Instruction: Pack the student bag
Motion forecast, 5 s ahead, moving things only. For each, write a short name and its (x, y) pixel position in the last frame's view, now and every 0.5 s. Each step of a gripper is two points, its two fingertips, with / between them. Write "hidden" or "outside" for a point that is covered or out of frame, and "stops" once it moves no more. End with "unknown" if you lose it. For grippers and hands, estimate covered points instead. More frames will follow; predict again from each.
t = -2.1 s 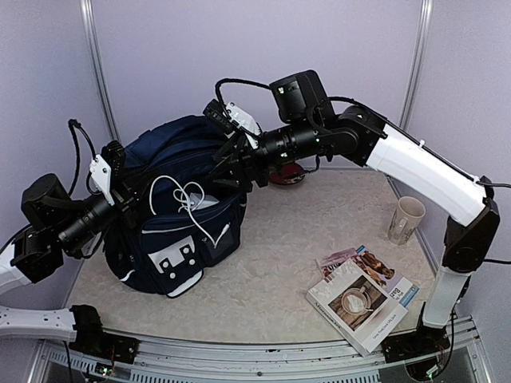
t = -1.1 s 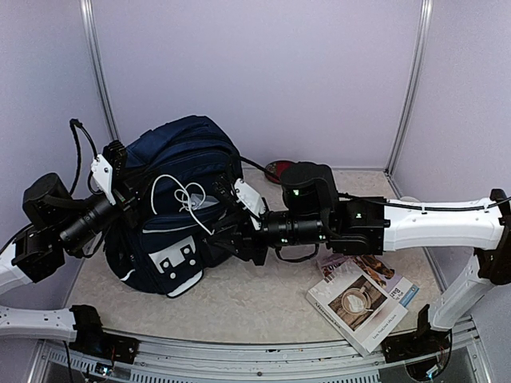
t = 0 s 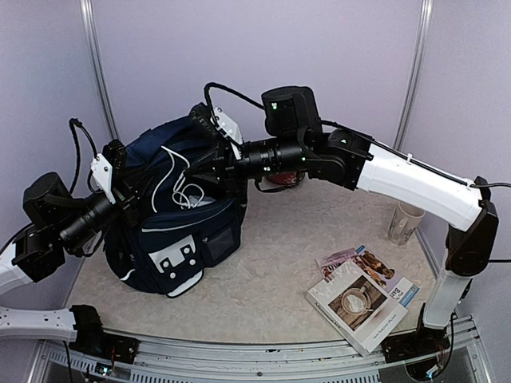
white charger with cable: (186, 192) (193, 202) (195, 203) (197, 203) (202, 212) (196, 210) (201, 207) (200, 209) (199, 216) (202, 214) (208, 211)
robot's right gripper: (187, 172)/(187, 172) (209, 204)/(209, 203) (209, 210)/(214, 182) (186, 182)/(189, 167) (193, 195)/(193, 195) (193, 200)/(194, 197) (197, 191)/(203, 172) (192, 200)/(196, 179) (190, 204)/(190, 204) (191, 208)/(195, 190) (256, 155)/(263, 142)

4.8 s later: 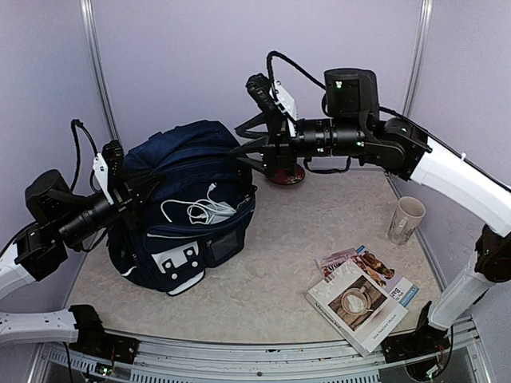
navy blue backpack: (180, 208) (180, 208) (178, 208) (177, 206) (187, 201) (211, 198) (218, 202) (219, 238) (227, 266) (228, 271) (228, 271)
white charger with cable: (209, 211) (206, 211) (204, 210) (202, 208) (198, 199) hidden hidden hidden hidden hidden hidden
robot's left gripper: (162, 171)/(163, 173) (157, 172)/(159, 175) (154, 173)/(156, 175) (153, 172)/(155, 174) (153, 170)/(154, 172) (165, 167)/(166, 169) (173, 188)/(173, 189) (158, 215)/(158, 214) (162, 250)/(163, 248) (138, 253)/(152, 233) (126, 224)/(145, 205)
robot's right gripper: (229, 154)/(237, 133) (270, 214)/(276, 205) (243, 210)/(249, 198) (240, 199)/(241, 198) (252, 177)/(252, 177) (249, 138)/(249, 137) (236, 140)/(236, 139) (213, 161)/(213, 161) (197, 200)/(202, 178) (228, 243)/(240, 225) (261, 316)/(285, 286)

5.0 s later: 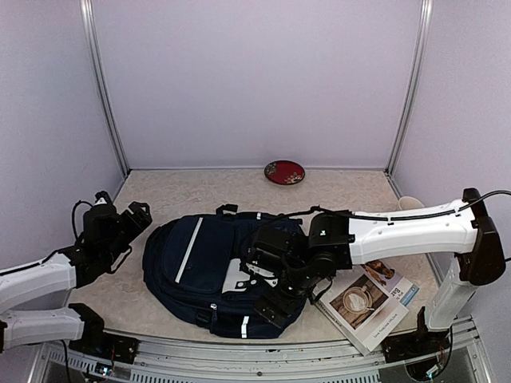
navy blue backpack: (228, 271) (224, 260) (217, 239) (214, 232) (214, 232) (222, 233) (231, 237) (241, 244) (245, 246) (241, 249) (230, 258)
robot's left gripper: (128, 224)/(147, 206) (149, 241)/(164, 229) (169, 266)/(181, 260) (144, 234)/(158, 221) (131, 247)/(141, 233) (165, 262)/(174, 257) (252, 294)/(262, 301) (210, 218)/(232, 219) (171, 228)/(196, 220) (170, 229)/(171, 228) (147, 260)/(156, 253)
robot's right gripper: (264, 317)/(288, 288) (286, 286)/(311, 260) (272, 214)/(297, 198) (275, 224)/(300, 216) (270, 238)/(280, 238) (265, 209)/(272, 210) (253, 191)/(268, 191) (275, 177)/(297, 171) (297, 242)/(320, 234) (295, 259)/(316, 251) (266, 241)/(288, 231)

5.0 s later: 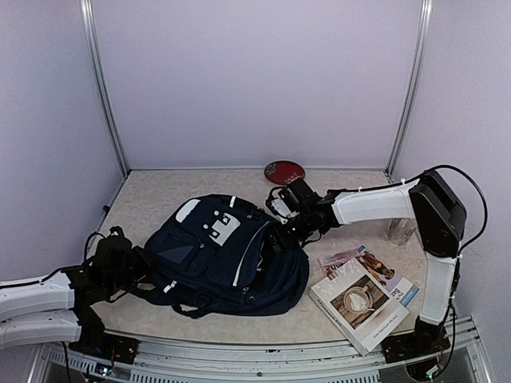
navy blue backpack: (230, 259) (226, 252) (225, 252) (224, 252) (224, 252) (224, 252) (222, 253) (220, 255) stops
robot's left gripper: (147, 257)/(153, 253) (157, 252)/(179, 246) (200, 255)/(223, 266) (187, 257)/(210, 263) (181, 259)/(204, 262) (184, 256)/(202, 264) (227, 266)/(235, 286) (232, 267)/(239, 290) (237, 279)/(238, 281) stops
robot's right gripper: (267, 244)/(289, 233) (286, 227)/(311, 214) (252, 279)/(279, 258) (246, 292)/(268, 279) (258, 285)/(261, 283) (257, 289)/(259, 288) (253, 290)/(255, 288) (257, 290)/(265, 285) (259, 292)/(266, 286) (269, 286)/(277, 279) (261, 291)/(266, 286)

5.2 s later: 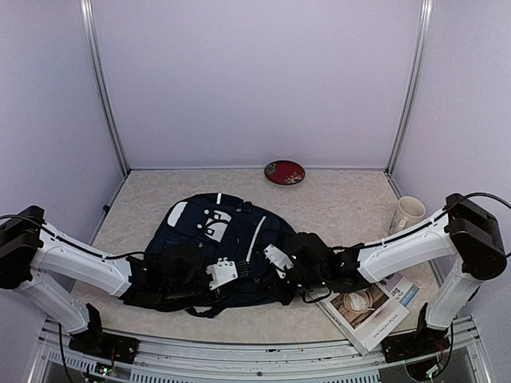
navy blue backpack: (217, 254) (217, 254) (220, 254) (225, 256) (227, 257) (226, 254) (222, 247) (209, 247) (194, 248) (190, 251) (185, 255)
robot's left gripper: (235, 277)/(236, 279) (235, 275)/(235, 276) (235, 276)/(236, 277) (238, 279)/(239, 280) (225, 263)/(234, 286) (208, 287)/(222, 297) (176, 272)/(197, 276) (184, 231)/(202, 240) (206, 263)/(220, 284) (214, 271)/(215, 273) (210, 270)/(210, 272)
robot's right gripper: (259, 289)/(263, 285) (267, 280)/(268, 280) (282, 273)/(282, 273) (294, 236)/(294, 236) (284, 227)/(284, 227) (282, 232)/(282, 232) (276, 239)/(276, 239) (236, 276)/(236, 276) (241, 274)/(241, 274) (246, 266)/(246, 266) (237, 248)/(237, 248)

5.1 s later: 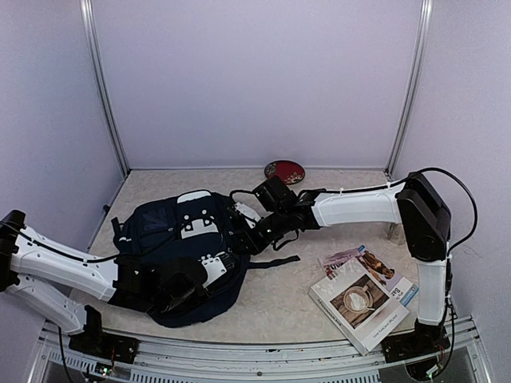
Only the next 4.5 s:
navy blue backpack: (184, 255) (191, 263) (191, 263) (191, 263) (191, 265) (194, 264) (217, 239) (245, 222) (252, 220) (251, 224)
robot's left gripper: (209, 272)/(210, 273) (213, 284)/(213, 286) (213, 284)/(213, 286) (212, 284)/(213, 286) (209, 256)/(228, 285) (185, 200)/(213, 208) (189, 171)/(217, 183) (201, 185)/(223, 219) (199, 164)/(216, 198) (218, 174)/(223, 210)
robot's right gripper: (235, 249)/(237, 247) (249, 223)/(254, 218) (241, 246)/(246, 239) (243, 251)/(244, 250) (246, 251)/(246, 251) (247, 245)/(247, 245) (257, 195)/(257, 195) (253, 171)/(253, 171) (242, 182)/(242, 181) (234, 194)/(234, 194)

